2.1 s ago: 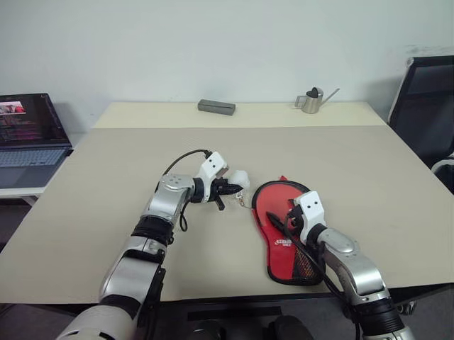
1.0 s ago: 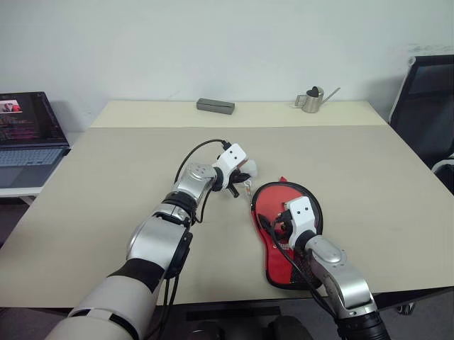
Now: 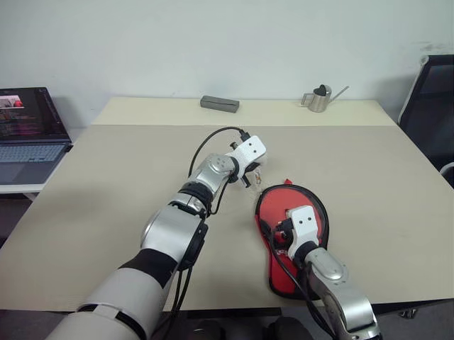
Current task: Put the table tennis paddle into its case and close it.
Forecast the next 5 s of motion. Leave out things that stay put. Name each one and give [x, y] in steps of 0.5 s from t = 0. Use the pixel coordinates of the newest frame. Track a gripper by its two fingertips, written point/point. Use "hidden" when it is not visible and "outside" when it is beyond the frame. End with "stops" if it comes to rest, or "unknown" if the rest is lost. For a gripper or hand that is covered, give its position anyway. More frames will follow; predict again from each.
red and black paddle case: [292, 239] [296, 242] [297, 243] [295, 242] [291, 239] [290, 237] [294, 238] [298, 239] stops
white plush zipper charm: [258, 161] [266, 158] [274, 159] [278, 167] [274, 173] [271, 171] [274, 170] [278, 169] stops
left gripper: [261, 164]/[256, 159] [270, 161]/[266, 156] [279, 162]/[274, 157] [283, 169]/[278, 164] [281, 170]/[270, 161] [262, 158]/[245, 146] [265, 179]/[250, 161] [268, 199]/[255, 176] [286, 214]/[275, 187] [305, 224]/[295, 196] [305, 230]/[295, 202]
right gripper: [260, 219]/[287, 210] [263, 226]/[290, 218] [264, 229]/[292, 221] [263, 228]/[290, 220] [259, 225]/[285, 217] [262, 221]/[286, 212] [290, 217]/[312, 206] [317, 213]/[337, 200] [333, 210]/[351, 195] [329, 193]/[349, 178] [306, 171]/[326, 159]

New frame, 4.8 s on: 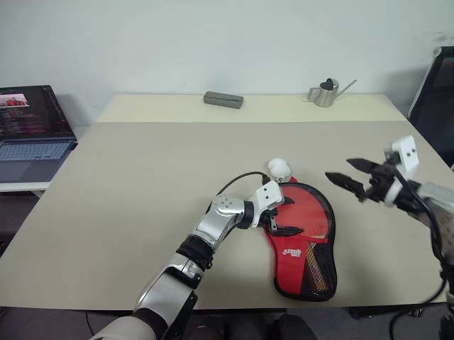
red and black paddle case: [301, 239] [301, 240] [300, 239] [297, 237] [296, 237] [298, 238] [303, 240] [308, 242] [311, 246] [316, 255] [314, 254]
red table tennis paddle: [299, 226] [299, 226] [298, 226] [295, 224] [294, 224] [297, 225] [301, 226] [306, 228] [310, 232] [317, 242] [316, 241]
white plush zipper charm: [279, 169] [279, 169] [279, 168] [280, 163] [292, 160] [324, 164] [351, 179] [369, 214] [376, 248] [382, 274] [375, 271]
left gripper: [304, 230]/[295, 202] [305, 230]/[295, 202] [304, 229]/[294, 201] [301, 228]/[291, 200] [300, 229]/[289, 201] [303, 230]/[292, 203] [308, 232]/[296, 204] [312, 233]/[300, 205] [315, 237]/[304, 208] [322, 244]/[312, 214] [321, 243]/[311, 214]
right gripper: [325, 173]/[346, 160] [284, 168]/[304, 158] [263, 170]/[281, 160] [273, 164]/[278, 160] [285, 161]/[290, 157] [315, 166]/[320, 162] [343, 181]/[348, 177] [361, 215]/[367, 211] [368, 249]/[374, 243] [374, 276]/[381, 266] [365, 266]/[379, 253]

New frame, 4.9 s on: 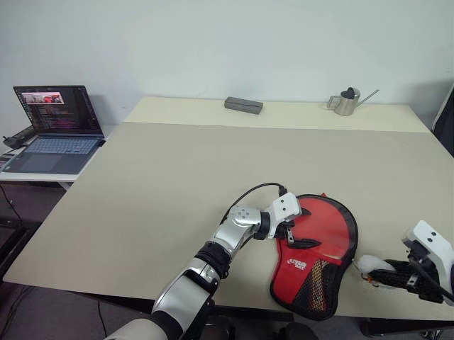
red and black paddle case: [315, 255] [312, 252] [308, 249] [304, 248] [300, 246] [288, 240] [279, 233] [279, 232] [281, 232] stops
red table tennis paddle: [316, 242] [313, 240] [308, 237] [303, 235] [299, 233] [286, 227] [275, 220] [275, 219] [277, 219] stops
white plush zipper charm: [377, 271] [363, 271] [353, 267] [349, 264] [345, 260] [339, 254] [334, 250] [335, 250] [337, 251] stops
left gripper: [321, 243]/[311, 214] [319, 241]/[309, 212] [301, 232]/[293, 204] [276, 224]/[270, 196] [250, 217]/[248, 187] [250, 218]/[246, 189] [251, 219]/[247, 190] [259, 222]/[255, 193] [272, 226]/[267, 197] [285, 230]/[279, 202] [288, 231]/[283, 203]
right gripper: [367, 273]/[381, 261] [354, 236]/[372, 225] [339, 215]/[357, 208] [330, 209]/[342, 204] [321, 203]/[327, 200] [303, 194]/[309, 191] [286, 186]/[292, 183] [292, 202]/[301, 193] [310, 227]/[320, 210] [328, 251]/[340, 226] [330, 255]/[340, 233]

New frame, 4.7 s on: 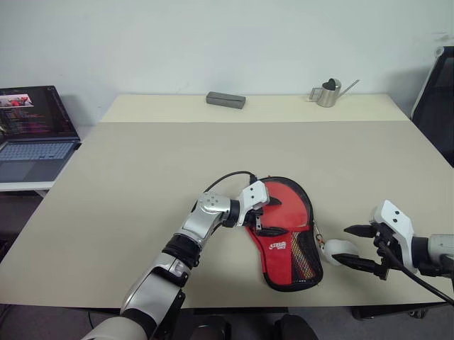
red table tennis paddle: [280, 220] [280, 220] [280, 220] [281, 221] [285, 222] [286, 223] [288, 223] [289, 224] [285, 222] [282, 220] [279, 219]
white plush zipper charm: [340, 251] [339, 253] [338, 254] [345, 264] [351, 282] [361, 310] [364, 333] [329, 334] [325, 329] [321, 323] [312, 317]
left gripper: [288, 231]/[282, 203] [288, 231]/[283, 203] [289, 231]/[283, 203] [290, 232]/[285, 204] [292, 233]/[288, 205] [294, 234]/[289, 205] [296, 235]/[291, 206] [297, 235]/[293, 206] [269, 220]/[259, 194] [241, 206]/[225, 183] [214, 193]/[192, 173]
right gripper: [331, 256]/[343, 229] [329, 254]/[337, 235] [326, 253]/[331, 241] [336, 262]/[340, 253] [342, 280]/[346, 272] [352, 309]/[355, 299] [361, 336]/[364, 322] [350, 335]/[347, 305] [337, 276]/[338, 252] [323, 217]/[329, 200] [314, 166]/[323, 156]

